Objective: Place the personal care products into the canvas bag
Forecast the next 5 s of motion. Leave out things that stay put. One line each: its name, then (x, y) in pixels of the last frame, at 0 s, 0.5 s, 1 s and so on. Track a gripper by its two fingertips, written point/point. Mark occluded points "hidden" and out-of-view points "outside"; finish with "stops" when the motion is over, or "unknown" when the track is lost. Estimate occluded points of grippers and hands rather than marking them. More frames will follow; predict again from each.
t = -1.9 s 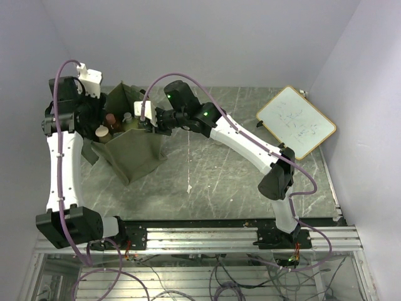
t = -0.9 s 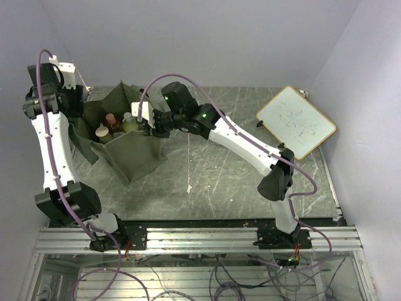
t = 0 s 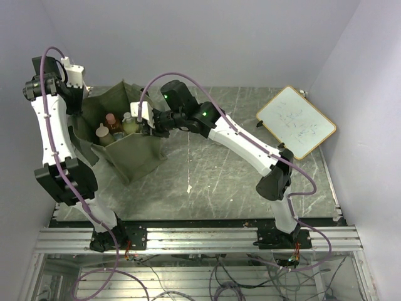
robot's left gripper: (81, 113)/(81, 113) (83, 110)/(84, 111) (82, 110)/(82, 110) (66, 96)/(84, 97) (86, 82)/(112, 86) (142, 79)/(163, 92) (194, 98)/(208, 114) (216, 110)/(227, 123) (226, 119)/(229, 122) stops
robot's right gripper: (142, 136)/(141, 134) (142, 135)/(141, 134) (142, 135)/(141, 134) (143, 142)/(142, 128) (154, 137)/(154, 116) (220, 114)/(229, 98) (265, 123)/(277, 114) (274, 128)/(286, 120) (271, 132)/(283, 123) stops

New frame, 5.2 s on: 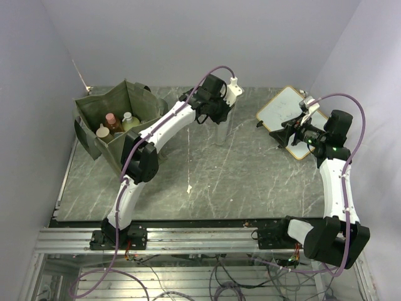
grey squeeze tube: (222, 128) (216, 106) (196, 86) (156, 73) (124, 86) (121, 102) (123, 112) (134, 116) (138, 118) (140, 119) hidden
robot's left gripper: (227, 121)/(227, 121) (221, 98)/(221, 98) (199, 81)/(199, 81) (148, 64)/(148, 64) (119, 77)/(119, 77) (118, 91)/(118, 91) (118, 104)/(118, 104) (133, 109)/(133, 109) (139, 113)/(139, 113) (144, 117)/(144, 117) (148, 118)/(148, 118)
robot's right gripper: (270, 132)/(281, 124) (270, 132)/(281, 124) (256, 129)/(265, 118) (221, 122)/(226, 108) (173, 133)/(176, 120) (158, 131)/(161, 122) (159, 124)/(159, 123) stops

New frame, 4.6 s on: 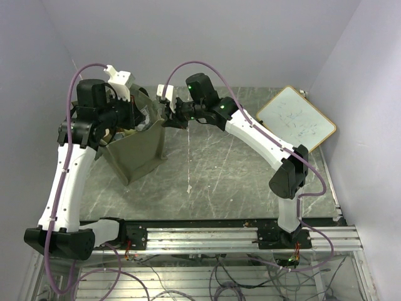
robot's left gripper: (145, 117)/(145, 117) (149, 123)/(149, 123) (151, 126)/(151, 126) (153, 132)/(153, 132) (154, 135)/(154, 135) (155, 136)/(155, 136) (157, 138)/(157, 138) (158, 140)/(158, 141) (159, 142)/(160, 144) (156, 138)/(162, 147) (153, 134)/(161, 145)

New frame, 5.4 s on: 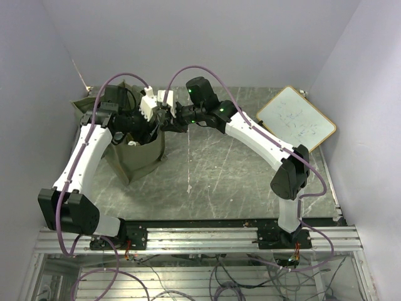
robot's left gripper: (152, 130)/(160, 142) (149, 126)/(158, 139) (144, 115)/(156, 129) (133, 104)/(149, 117) (114, 101)/(138, 110) (101, 98)/(128, 102) (100, 99)/(128, 104) (95, 102)/(123, 105) (94, 104)/(122, 106) (93, 106)/(121, 109) (91, 110)/(120, 112)
robot's right gripper: (161, 130)/(161, 128) (161, 130)/(161, 127) (162, 127)/(163, 123) (171, 124)/(171, 118) (227, 104)/(231, 99) (256, 96)/(279, 87) (268, 91)/(294, 85) (278, 96)/(306, 90) (281, 103)/(309, 97) (284, 105)/(313, 99) (284, 111)/(313, 106)

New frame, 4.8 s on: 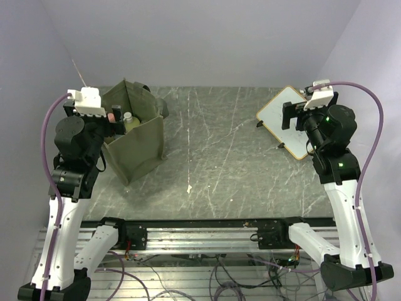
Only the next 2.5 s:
robot's right gripper: (285, 108)/(314, 102) (287, 111)/(317, 106) stops

